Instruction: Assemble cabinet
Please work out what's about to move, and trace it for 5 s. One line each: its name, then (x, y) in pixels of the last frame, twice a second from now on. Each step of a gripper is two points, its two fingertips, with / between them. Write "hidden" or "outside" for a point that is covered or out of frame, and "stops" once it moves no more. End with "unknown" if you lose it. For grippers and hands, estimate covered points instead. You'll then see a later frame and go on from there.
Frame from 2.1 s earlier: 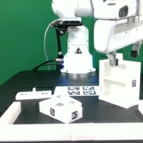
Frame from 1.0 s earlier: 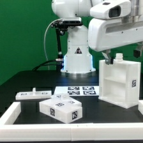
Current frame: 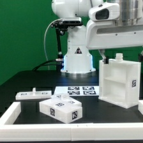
gripper: (109, 63)/(138, 61) (111, 65)/(140, 65) (113, 66)/(139, 67) (109, 69)/(133, 70) (110, 71)/(134, 75) (111, 72)/(135, 77) (116, 73)/(139, 77) (120, 74)/(141, 80) (120, 76)/(140, 82) (124, 76)/outside (128, 78)/(142, 83)

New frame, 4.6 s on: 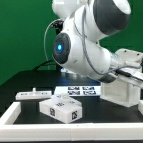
white cabinet body: (121, 82) (121, 81) (120, 80) (115, 74) (111, 78) (107, 85) (110, 87) (111, 89) (117, 95) (116, 100) (114, 104)
gripper: (125, 76)/outside (128, 78)/(141, 83) (135, 79)/(136, 80) (131, 74)/(132, 74) (132, 66)/(133, 66) (128, 79)/(129, 78) (130, 82)/(131, 82) (132, 82)/(133, 82) (133, 87)/(134, 87) (130, 92)/(131, 91) (128, 101)/(130, 100)

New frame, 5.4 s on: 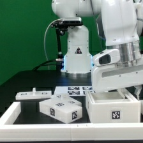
white cabinet body: (113, 108) (106, 107) (103, 106) (113, 107) stops
white cabinet top block: (61, 109) (60, 110) (56, 110) stops
gripper: (130, 101)/(131, 101) (121, 99)/outside (115, 100)/outside (133, 100)/outside (125, 104)/outside (121, 105)/outside (121, 94)/outside (122, 93)/outside (126, 86)/outside (127, 84)/outside (130, 83)/outside

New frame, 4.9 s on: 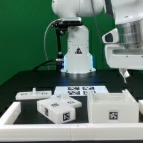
white cabinet body: (113, 108) (113, 108) (113, 108) (113, 108) (114, 110) (116, 111) (125, 113) (125, 113) stops
gripper: (131, 83)/outside (135, 83)/outside (123, 94)/(142, 102) (118, 102)/(136, 110) (125, 105)/(128, 107) (133, 105)/(135, 106) (142, 109)/outside (142, 109)/outside (142, 109)/outside (134, 95)/outside (130, 94)/outside

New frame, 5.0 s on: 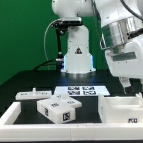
gripper: (130, 94)/outside (106, 86)/(131, 87) (102, 87)/(129, 87) (85, 86)/(111, 85) (74, 88)/(102, 88) (71, 89)/(99, 89) (51, 89)/(77, 88) (42, 89)/(67, 87) (32, 88)/(56, 87) (22, 91)/(45, 90) (23, 94)/(46, 93)

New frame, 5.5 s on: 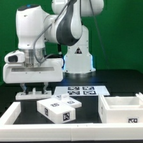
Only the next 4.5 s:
white cabinet door with handle: (34, 95) (38, 93) (51, 86) (59, 87) (67, 87) (76, 87) (93, 87) (108, 85) (116, 82) (117, 82)
gripper: (26, 94)/(43, 93) (35, 92)/(37, 92) (52, 83)/(54, 84) (57, 85)/(59, 85) (63, 85)/(65, 85) (76, 85)/(77, 85) (94, 82)/(94, 83) (102, 82)/(102, 83) (113, 77)/(113, 78) (115, 78)/(115, 79)

